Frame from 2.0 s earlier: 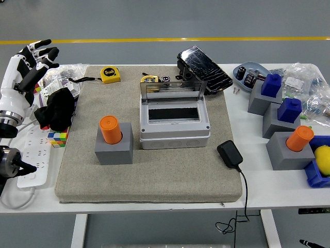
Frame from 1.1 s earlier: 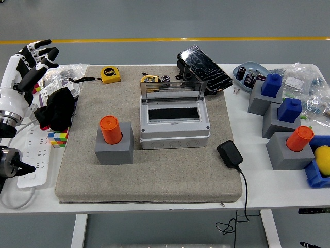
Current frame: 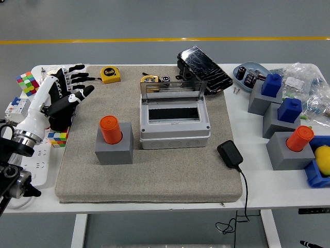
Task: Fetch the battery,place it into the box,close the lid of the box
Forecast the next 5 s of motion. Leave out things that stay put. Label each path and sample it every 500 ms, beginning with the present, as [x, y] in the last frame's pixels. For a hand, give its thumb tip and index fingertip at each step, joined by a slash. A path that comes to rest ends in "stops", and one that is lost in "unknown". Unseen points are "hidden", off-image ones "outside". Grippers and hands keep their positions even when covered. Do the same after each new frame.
orange cylindrical battery: [111, 130] [111, 130] [111, 130] [110, 131] [110, 131] [124, 121] [159, 110] [184, 116] [180, 114] [169, 115] [166, 115]
left robot hand: [93, 87]/[84, 66] [117, 121]/[106, 92] [126, 136]/[117, 100] [132, 136]/[123, 106] [134, 130]/[124, 117] [150, 119]/[137, 117] [185, 124]/[175, 108] [202, 136]/[203, 111] [202, 130]/[207, 101] [207, 127]/[213, 89] [204, 94]/[206, 52]

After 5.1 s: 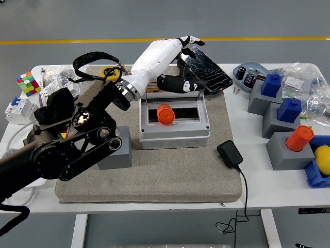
orange cylindrical battery: [166, 115] [166, 115] [166, 115] [181, 113] [181, 112] [177, 114] stops
transparent hinged box lid: [173, 91] [173, 91] [173, 91] [173, 91] [173, 91] [173, 91] [176, 98] [177, 108] [177, 112] stops
left robot hand: [203, 86]/[204, 44] [164, 112]/[159, 87] [159, 135]/[155, 111] [189, 131]/[186, 109] [204, 102]/[200, 83] [192, 89]/[188, 66] [196, 114]/[191, 89] [204, 114]/[199, 90] [160, 71]/[154, 52] [97, 41]/[92, 28] [68, 39]/[62, 29]

